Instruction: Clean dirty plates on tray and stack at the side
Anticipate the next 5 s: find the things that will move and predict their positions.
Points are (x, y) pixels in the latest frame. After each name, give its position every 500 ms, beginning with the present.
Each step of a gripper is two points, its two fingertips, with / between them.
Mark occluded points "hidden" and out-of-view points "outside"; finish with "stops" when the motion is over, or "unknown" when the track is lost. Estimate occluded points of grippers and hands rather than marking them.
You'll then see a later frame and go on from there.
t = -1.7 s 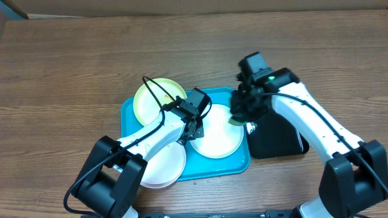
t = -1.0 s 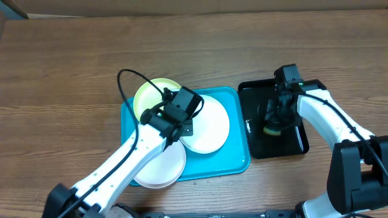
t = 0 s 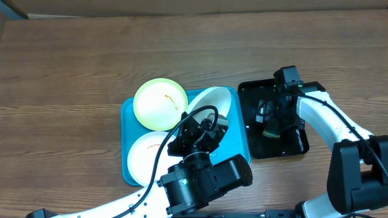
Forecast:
white plate: (209, 108) (191, 103) (130, 105) (84, 109) (81, 112) stops
robot's left gripper: (184, 113)/(184, 113) (172, 102)/(172, 102) (81, 114)/(81, 114) (60, 126)/(60, 126) (54, 135)/(66, 116) (96, 127)/(103, 120) (113, 122)/(122, 119) (118, 128)/(126, 126) (122, 122)/(124, 122) (123, 115)/(123, 115) (122, 116)/(136, 115)

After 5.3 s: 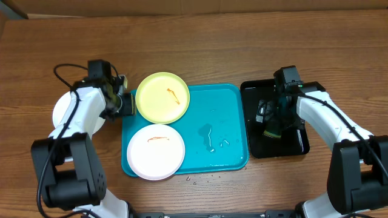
robot's left gripper: (119, 111)/(135, 109) (121, 111)/(138, 107) (145, 134)/(163, 132) (150, 136)/(170, 135) (146, 136)/(168, 134) (145, 135)/(168, 133) (144, 135)/(168, 133) (139, 135)/(166, 133) (136, 155)/(159, 151) (156, 172)/(172, 162) (145, 188)/(160, 168)
robot's right gripper: (261, 119)/(289, 123) (259, 113)/(286, 118) (264, 116)/(288, 121) (266, 141)/(266, 141) (255, 151)/(255, 151) (256, 155)/(256, 155) (257, 157)/(257, 157) (256, 154)/(263, 155) (241, 127)/(271, 129) (280, 107)/(308, 121) (282, 107)/(310, 121)

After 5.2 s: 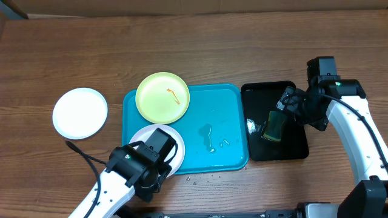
pale pink plate: (156, 152) (156, 152) (156, 152) (156, 152) (164, 153) (171, 155) (178, 155) (193, 145) (209, 134) (215, 131) (214, 131)
robot's left gripper: (150, 190)/(161, 173) (149, 192)/(157, 177) (154, 186)/(159, 176) (153, 182)/(157, 173) (154, 182)/(157, 176) (157, 180)/(157, 180) (161, 176)/(161, 176) (179, 143)/(180, 143) (185, 136)/(185, 136) (184, 134)/(189, 133) (184, 135)/(188, 134)

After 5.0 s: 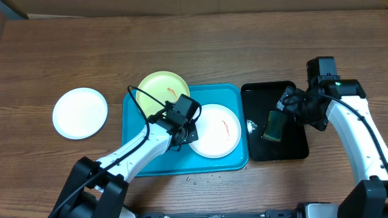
robot's right gripper: (282, 107)/(309, 121) (282, 107)/(310, 121) (282, 106)/(309, 121) (271, 109)/(299, 122) (269, 123)/(286, 128) (268, 129)/(282, 134) (269, 133)/(272, 134) (267, 111)/(282, 116) (265, 115)/(281, 120) (270, 118)/(275, 119) (266, 124)/(278, 127)

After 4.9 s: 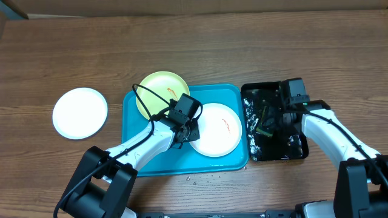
green and yellow sponge: (267, 122) (271, 126) (275, 130) (276, 127) (275, 125) (270, 127) (249, 114) (229, 121) (226, 123) (224, 124) (222, 124)
robot's left gripper: (185, 133)/(192, 132) (187, 134)/(189, 134) (188, 135)/(188, 135) (187, 137)/(187, 137) stops
robot's right gripper: (265, 122)/(280, 125) (274, 132)/(274, 132) (277, 127)/(277, 127) (279, 124)/(279, 124) (277, 123)/(277, 123) (279, 131)/(279, 131) (242, 113)/(242, 113) (233, 121)/(234, 121) (234, 125)/(234, 125) (226, 129)/(226, 129) (219, 131)/(219, 131)

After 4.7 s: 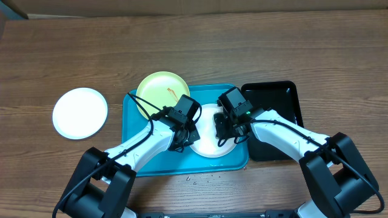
green and yellow sponge: (222, 124) (222, 124) (222, 124) (219, 126) (214, 129) (243, 119) (258, 119) (266, 121) (273, 122) stops
robot's right gripper: (223, 131)/(223, 131) (218, 115)/(218, 115) (226, 125)/(226, 125) (225, 135)/(225, 135) (211, 142)/(211, 142) (240, 119)/(240, 119) (272, 113)/(272, 113) (275, 118)/(275, 118) (270, 117)/(287, 118) (276, 109)/(276, 109) (267, 113)/(267, 113)

